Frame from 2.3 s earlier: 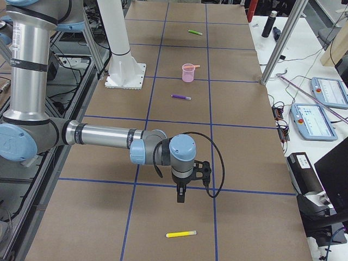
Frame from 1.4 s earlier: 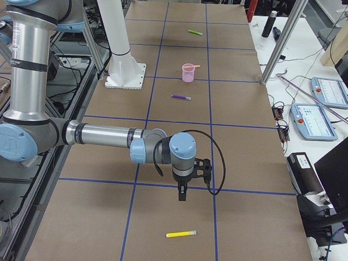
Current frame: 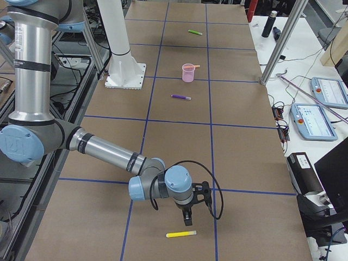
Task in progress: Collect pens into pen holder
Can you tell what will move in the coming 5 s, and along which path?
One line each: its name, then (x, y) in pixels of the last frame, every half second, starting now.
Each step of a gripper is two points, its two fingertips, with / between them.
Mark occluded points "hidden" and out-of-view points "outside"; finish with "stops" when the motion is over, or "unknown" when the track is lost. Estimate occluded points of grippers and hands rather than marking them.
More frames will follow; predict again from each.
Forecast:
yellow pen: (181, 234) (181, 234) (181, 234) (181, 234) (181, 234) (188, 226) (205, 203) (218, 176) (216, 136) (214, 96) (207, 77)
robot's left gripper: outside outside outside outside outside outside outside outside outside outside outside/(203, 2)
robot's right gripper: (187, 200)/(189, 220) (184, 214)/(184, 234) (188, 223)/(188, 239) (186, 226)/(186, 240) (185, 229)/(185, 238) (187, 232)/(187, 235) (204, 215)/(204, 219) (224, 174)/(225, 177) (221, 129)/(223, 132) (216, 90)/(218, 93) (210, 64)/(211, 67)

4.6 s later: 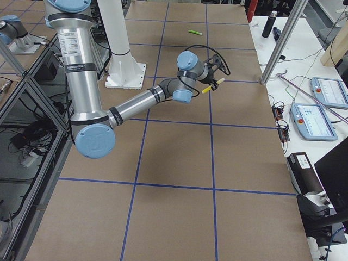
yellow pen: (213, 86) (205, 74) (198, 62) (193, 60) (192, 65) (190, 69) hidden hidden hidden hidden hidden
robot's left gripper: outside outside/(203, 3) (209, 1)/(204, 6) (209, 2)/(204, 6) (209, 2)/(204, 6) (209, 3)/(203, 8) (206, 12)/(202, 16) (203, 23)/(199, 28) (202, 30)/(198, 34) (199, 34)/(198, 36) (199, 34)/(198, 35)
robot's right gripper: (216, 83)/(217, 85) (207, 60)/(208, 62) (197, 53)/(198, 55) (195, 57)/(196, 59) (193, 56)/(194, 60) (192, 51)/(196, 60) (202, 59)/(205, 69) (212, 68)/(214, 80) (215, 76)/(217, 88) stops

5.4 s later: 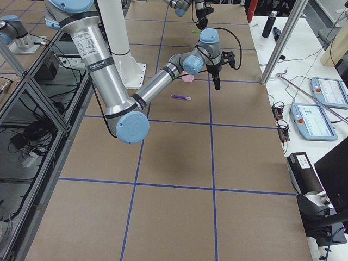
robot's left gripper: (204, 33)/(203, 34) (211, 33)/(210, 33) (204, 44)/(202, 44) (196, 49)/(194, 49) (198, 54)/(196, 54) (201, 56)/(195, 57) (204, 55)/(194, 56) (209, 52)/(202, 55) (216, 32)/(210, 34) (214, 23)/(209, 25) (213, 20)/(207, 22)
robot's right gripper: (215, 77)/(218, 89) (215, 78)/(218, 90) (215, 78)/(218, 89) (215, 77)/(218, 89) (215, 77)/(218, 89) (215, 77)/(218, 89) (214, 76)/(216, 88) (209, 80)/(208, 91) (198, 84)/(197, 94) (190, 90)/(188, 99) (184, 93)/(182, 100)

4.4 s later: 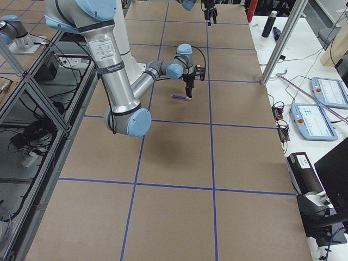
purple pen: (181, 97) (181, 97) (181, 97) (183, 95) (191, 86) (199, 77) (198, 65) (195, 61) (192, 64) (189, 68) (188, 69)
robot's left gripper: (215, 24)/(209, 26) (213, 21)/(207, 23) (212, 20)/(206, 21) (211, 19)/(205, 21) (210, 20)/(204, 22) (208, 23)/(202, 25) (206, 29)/(200, 31) (206, 31)/(201, 33) (206, 31)/(201, 33) (206, 32)/(201, 34) (202, 40)/(199, 43)
robot's right gripper: (192, 88)/(190, 98) (185, 92)/(183, 99) (182, 96)/(180, 101) (182, 97)/(181, 99) (185, 93)/(184, 94) (198, 78)/(198, 80) (201, 63)/(201, 65) (195, 59)/(195, 60) (194, 60)/(193, 63) (193, 53)/(192, 62) (202, 57)/(201, 67)

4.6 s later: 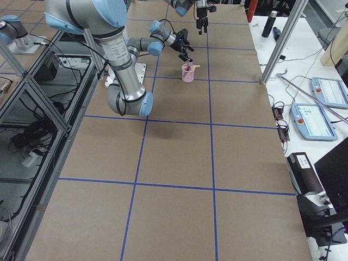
robot's left gripper: (205, 33)/(200, 35) (201, 42)/(199, 45) (196, 53)/(198, 59) (194, 61)/(196, 67) (193, 64)/(195, 68) (193, 65)/(194, 67) (194, 65)/(195, 66) (201, 54)/(201, 55) (203, 50)/(202, 50) (201, 52)/(200, 53) (203, 58)/(202, 58)
robot's right gripper: (194, 52)/(192, 62) (205, 59)/(204, 69) (215, 67)/(215, 78) (218, 74)/(220, 86) (219, 76)/(221, 88) (219, 77)/(221, 89) (219, 78)/(221, 89) (220, 78)/(222, 89) (221, 80)/(224, 92) stops

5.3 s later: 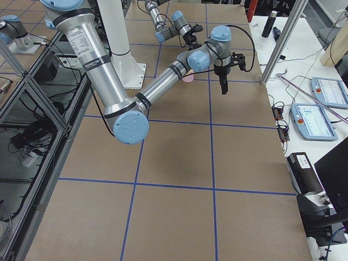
robot's left gripper: (203, 58)/(202, 59) (199, 60)/(198, 61) (197, 62)/(194, 63) (199, 59)/(191, 61) (203, 50)/(198, 54) (208, 30)/(203, 35) (209, 9)/(204, 14) outside/(200, 2) outside outside outside
robot's right gripper: (221, 81)/(224, 94) (221, 81)/(224, 94) (221, 81)/(224, 94) (224, 84)/(227, 97) (226, 106)/(232, 120) (207, 147)/(212, 163) (182, 171)/(184, 190) (175, 177)/(176, 196) (175, 177)/(176, 197) (176, 177)/(177, 196) (178, 176)/(179, 195)

